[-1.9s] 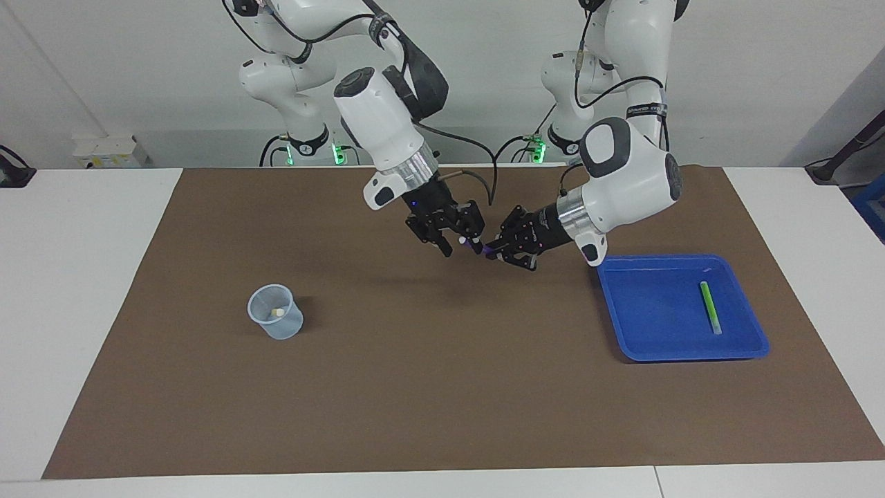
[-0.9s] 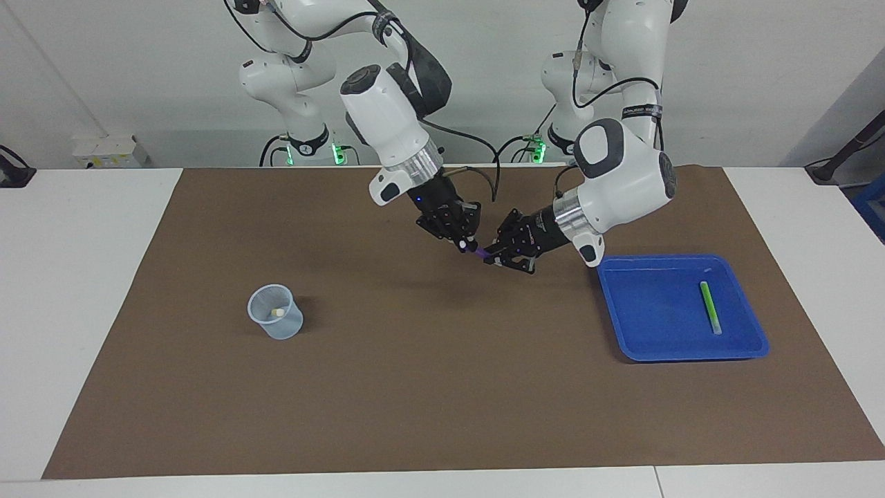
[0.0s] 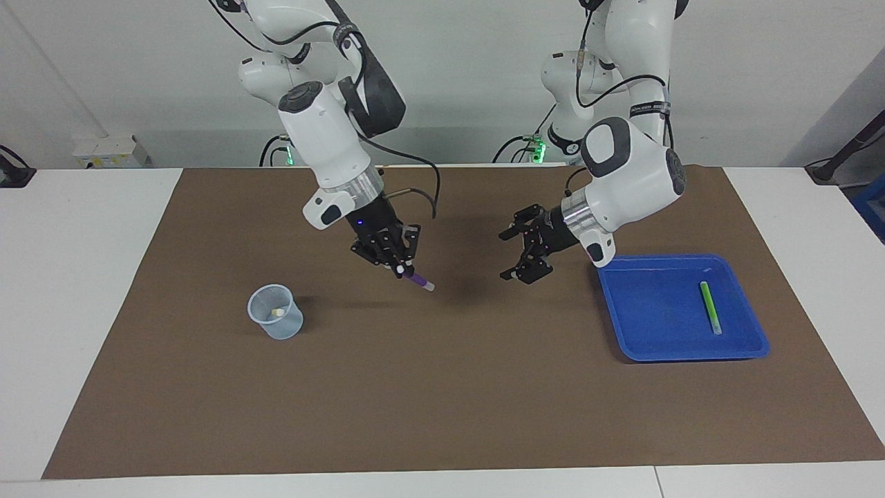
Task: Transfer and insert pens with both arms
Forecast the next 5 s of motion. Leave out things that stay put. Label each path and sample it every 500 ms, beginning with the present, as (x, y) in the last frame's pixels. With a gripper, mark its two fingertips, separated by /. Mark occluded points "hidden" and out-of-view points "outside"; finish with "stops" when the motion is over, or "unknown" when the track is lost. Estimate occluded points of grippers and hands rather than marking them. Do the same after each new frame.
purple pen: (416, 279) (333, 275) (277, 274) (261, 292) (278, 313) (279, 320) stops
robot's left gripper: (503, 278)/(501, 241) (529, 274)/(540, 245) (569, 278)/(593, 259) (598, 279)/(631, 269) (641, 288)/(681, 283) (676, 311)/(720, 310) (687, 316)/(727, 315) (694, 319)/(731, 317) (703, 317)/(740, 317) (693, 323)/(727, 324) (695, 320)/(727, 322)
robot's right gripper: (406, 273)/(414, 272) (326, 271)/(335, 268) (267, 269)/(278, 268) (253, 288)/(263, 286) (247, 291)/(276, 286) (245, 277)/(295, 267) (237, 254)/(286, 245) (228, 217)/(278, 211) (230, 210)/(280, 203) stops

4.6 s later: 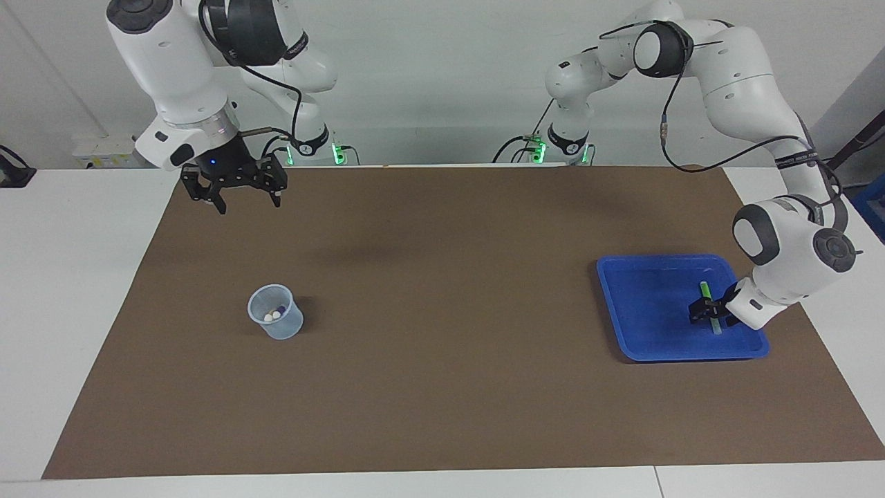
green pen: (711, 307) (711, 307) (711, 307) (711, 307) (710, 307) (709, 307) (702, 302) (695, 295) (664, 287) (626, 280) (596, 279)
robot's left gripper: (694, 322)/(728, 324) (695, 320)/(727, 322) (702, 319)/(729, 320) (702, 319)/(727, 321) (705, 320)/(722, 321) (709, 320)/(717, 321) (701, 316)/(708, 316) (699, 308)/(706, 309) (676, 296)/(680, 295) (635, 296)/(638, 292) (605, 295)/(607, 290)
robot's right gripper: (225, 209)/(275, 203) (225, 209)/(275, 203) (225, 209)/(275, 203) (225, 209)/(275, 203) (223, 209)/(273, 203) (223, 209)/(273, 203) (222, 208)/(272, 202) (222, 208)/(272, 202) (237, 205)/(286, 197) (279, 204)/(323, 200) (337, 215)/(376, 210)

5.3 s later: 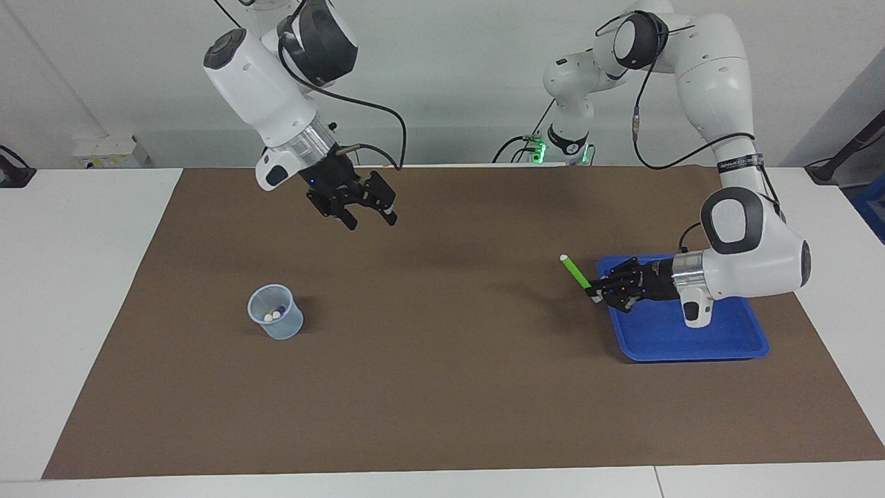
green pen: (581, 278) (547, 276) (515, 279) (488, 274) (479, 273) (473, 273) (472, 273) (429, 282) (350, 267) (270, 269) (249, 276)
robot's left gripper: (586, 293)/(587, 288) (548, 290)/(549, 284) (516, 292)/(517, 286) (492, 287)/(493, 281) (482, 285)/(482, 279) (481, 285)/(482, 278) (481, 286)/(482, 276) (490, 295)/(492, 257) (516, 292)/(527, 261) (548, 297)/(575, 277) (582, 290)/(620, 287)
robot's right gripper: (358, 227)/(395, 223) (411, 251)/(447, 246) (435, 254)/(466, 246) (448, 263)/(472, 257) (447, 264)/(470, 259) (454, 265)/(464, 262) (455, 264)/(462, 262) (418, 274)/(426, 273) (340, 260)/(349, 258) (249, 263)/(259, 260) (243, 267)/(252, 265)

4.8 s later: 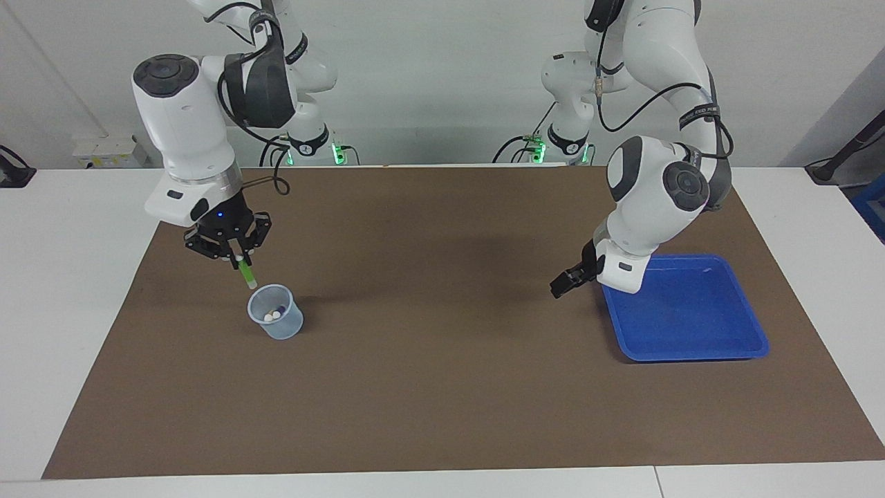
green pen: (246, 271) (253, 281) (260, 287) (263, 288) (265, 293) (274, 324) stops
robot's left gripper: (566, 293)/(600, 281) (600, 289)/(644, 298) (618, 268)/(666, 279) (662, 226)/(715, 231) (681, 203)/(735, 205) stops
robot's right gripper: (240, 265)/(249, 262) (244, 271)/(254, 269) (252, 277)/(261, 275) (256, 279)/(264, 277) (252, 280)/(263, 276) (229, 281)/(274, 268) (225, 281)/(274, 268) (222, 279)/(272, 267) (217, 259)/(268, 253) (217, 236)/(267, 235) (215, 213)/(267, 212)

